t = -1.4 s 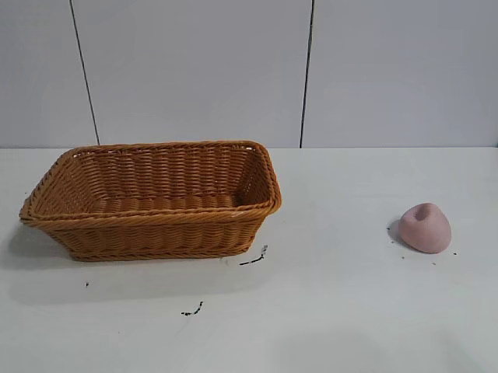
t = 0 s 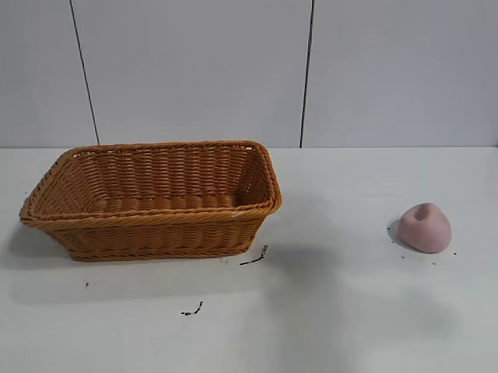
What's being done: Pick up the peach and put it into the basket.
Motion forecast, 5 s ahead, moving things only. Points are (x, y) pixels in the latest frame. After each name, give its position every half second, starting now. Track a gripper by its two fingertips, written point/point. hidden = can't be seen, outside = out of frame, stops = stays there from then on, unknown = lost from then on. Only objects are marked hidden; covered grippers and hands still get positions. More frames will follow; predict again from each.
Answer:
pink peach: (425, 228) (425, 228) (425, 228) (432, 205) (381, 168) (284, 125) (188, 103) (166, 182) (161, 202) stops
black robot gripper: outside (422, 179)/(496, 183) (407, 221)/(477, 228) (423, 213)/(455, 209) (381, 178)/(392, 167) (284, 137)/(297, 125) (189, 116)/(202, 104) (164, 189)/(181, 176) (149, 159)/(215, 143) (245, 87)/(306, 83) (369, 81)/(431, 80)

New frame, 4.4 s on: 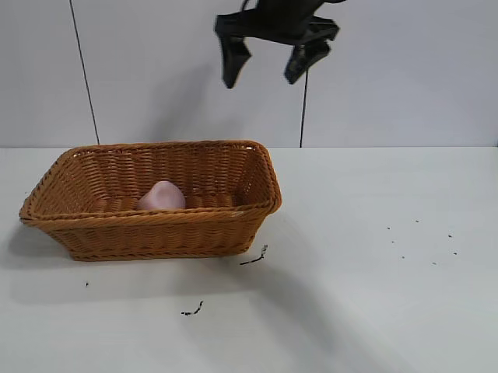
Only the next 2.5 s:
black robot gripper: (230, 88)/(290, 83) (360, 85)/(422, 83) (399, 44)/(469, 45) outside outside outside

